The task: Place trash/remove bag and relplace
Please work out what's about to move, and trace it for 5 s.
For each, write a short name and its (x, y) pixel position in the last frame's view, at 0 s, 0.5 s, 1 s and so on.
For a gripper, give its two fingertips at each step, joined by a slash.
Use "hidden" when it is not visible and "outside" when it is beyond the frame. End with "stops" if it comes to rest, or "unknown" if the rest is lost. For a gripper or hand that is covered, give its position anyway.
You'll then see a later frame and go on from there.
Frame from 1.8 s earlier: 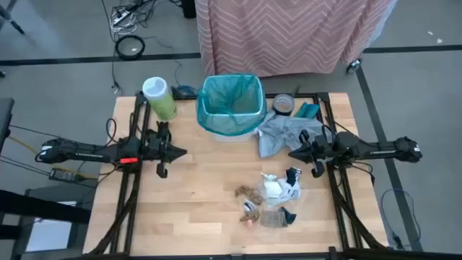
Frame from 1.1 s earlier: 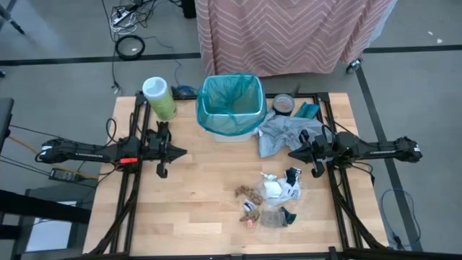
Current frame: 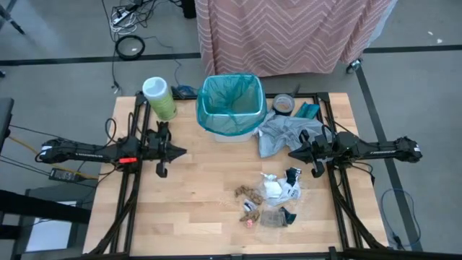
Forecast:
robot's left gripper: (187, 152)/(187, 153) (180, 145)/(179, 146) (180, 144)/(180, 146) (173, 130)/(173, 131) (191, 122)/(191, 124) (221, 144)/(221, 146) (229, 169)/(229, 170) (228, 175)/(228, 179) (232, 177)/(233, 182) (240, 187)/(241, 192) (237, 187)/(238, 192)
robot's right gripper: (288, 155)/(288, 155) (288, 155)/(288, 155) (293, 142)/(293, 141) (312, 129)/(312, 129) (324, 122)/(324, 122) (290, 150)/(290, 150) (290, 170)/(290, 170) (288, 183)/(287, 182) (280, 182)/(279, 178) stops

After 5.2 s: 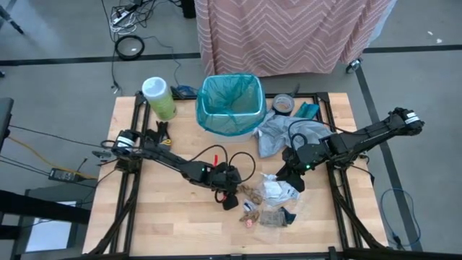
crumpled brown paper: (249, 194) (251, 194) (255, 190) (263, 163) (251, 123) (245, 98) (241, 99) stops
robot's left gripper: (237, 187)/(238, 191) (235, 191)/(236, 194) (243, 190)/(243, 190) (244, 158)/(244, 158) (233, 113)/(233, 113) (224, 90)/(224, 91) (227, 96)/(228, 97) (229, 96)/(232, 102) (228, 114)/(230, 122) (239, 162)/(239, 170) (245, 183)/(245, 190)
robot's right gripper: (277, 181)/(277, 177) (276, 179)/(276, 176) (275, 176)/(275, 173) (274, 174)/(274, 170) (272, 170)/(273, 166) (271, 166)/(272, 163) (271, 166)/(272, 162) (270, 166)/(270, 162) (272, 172)/(273, 168) (274, 176)/(274, 173) (274, 176)/(274, 173)

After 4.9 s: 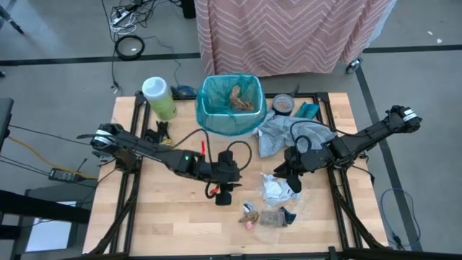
small white and black wrapper: (248, 208) (248, 208) (248, 208) (249, 208) (251, 200) (255, 153) (235, 101) (235, 100) (238, 106) stops
robot's left gripper: (243, 179)/(242, 186) (250, 195)/(249, 202) (250, 200)/(249, 206) (248, 204)/(247, 208) (252, 201)/(252, 201) (254, 138)/(254, 138) (228, 91)/(228, 91) (223, 89)/(224, 93) (228, 97)/(231, 104) (238, 136)/(240, 143) (247, 170)/(249, 177)

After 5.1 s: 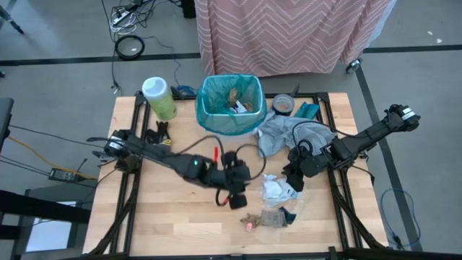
brown and pink crumpled scrap: (250, 221) (251, 221) (251, 221) (252, 221) (255, 223) (258, 224) hidden (268, 177) (251, 166) (233, 152) (225, 139)
crumpled white packaging: (280, 190) (280, 190) (280, 190) (280, 190) (280, 190) (280, 190) (280, 190) (280, 190) (280, 190) (275, 189) (260, 188)
clear plastic film: (262, 190) (262, 190) (262, 190) (262, 190) (262, 190) (262, 190) (262, 190) (262, 190) (262, 190) (257, 189) (241, 188)
robot's left gripper: (249, 177)/(250, 184) (248, 207)/(249, 213) (250, 219)/(250, 226) (252, 217)/(253, 223) (251, 218)/(251, 223) (256, 223)/(256, 223) (256, 206)/(256, 206) (263, 181)/(263, 181) (248, 160)/(248, 160) (227, 146)/(227, 146) (223, 141)/(223, 141)
robot's right gripper: (282, 174)/(284, 170) (282, 174)/(284, 170) (281, 173)/(282, 170) (280, 174)/(281, 170) (280, 174)/(281, 170) (287, 171)/(287, 170) (298, 171)/(298, 171) (306, 176)/(306, 176) (316, 179)/(316, 179) (304, 192)/(304, 192) (278, 189)/(278, 189)

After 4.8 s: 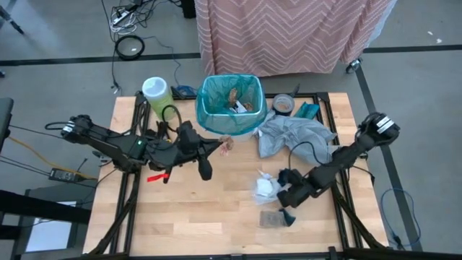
brown and pink crumpled scrap: (226, 144) (224, 131) (222, 113) (222, 94) (233, 105) (240, 108) stops
crumpled white packaging: (270, 188) (244, 187) (229, 186) stops
clear plastic film: (253, 188) (222, 187) (204, 186) (204, 186) (204, 186) (204, 186) (204, 186) (204, 186) (205, 187) (207, 188) (210, 188)
small dark wrapper: (284, 176) hidden hidden hidden hidden (262, 169) stops
robot's left gripper: (223, 141)/(223, 141) (222, 141)/(222, 141) (217, 97)/(218, 98) (216, 89)/(218, 92) (220, 93)/(224, 98) (203, 156)/(203, 161) (203, 176)/(204, 183) (204, 189)/(204, 199) (204, 188)/(204, 198) (206, 195)/(207, 199) (208, 197)/(208, 198)
robot's right gripper: (290, 196)/(290, 196) (253, 183)/(253, 183) (245, 177)/(245, 177) (248, 183)/(248, 183) (251, 191)/(251, 191) (273, 204)/(273, 204) (278, 209)/(278, 209) stops

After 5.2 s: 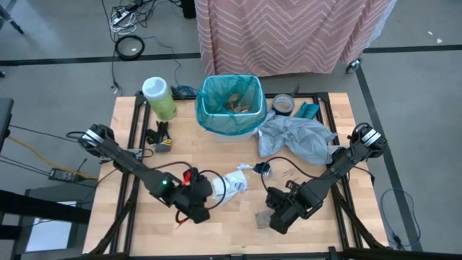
clear plastic film: (212, 188) (222, 144) (228, 127) (234, 111) (238, 103) stops
robot's left gripper: (212, 194)/(212, 194) (221, 140)/(221, 140) (222, 90)/(222, 90) (231, 90)/(232, 91) (232, 90)/(234, 96) (180, 91)/(183, 98) (194, 143)/(196, 149) (202, 168)/(203, 174) (203, 174)/(203, 180) (206, 178)/(206, 186) (206, 182)/(206, 186)

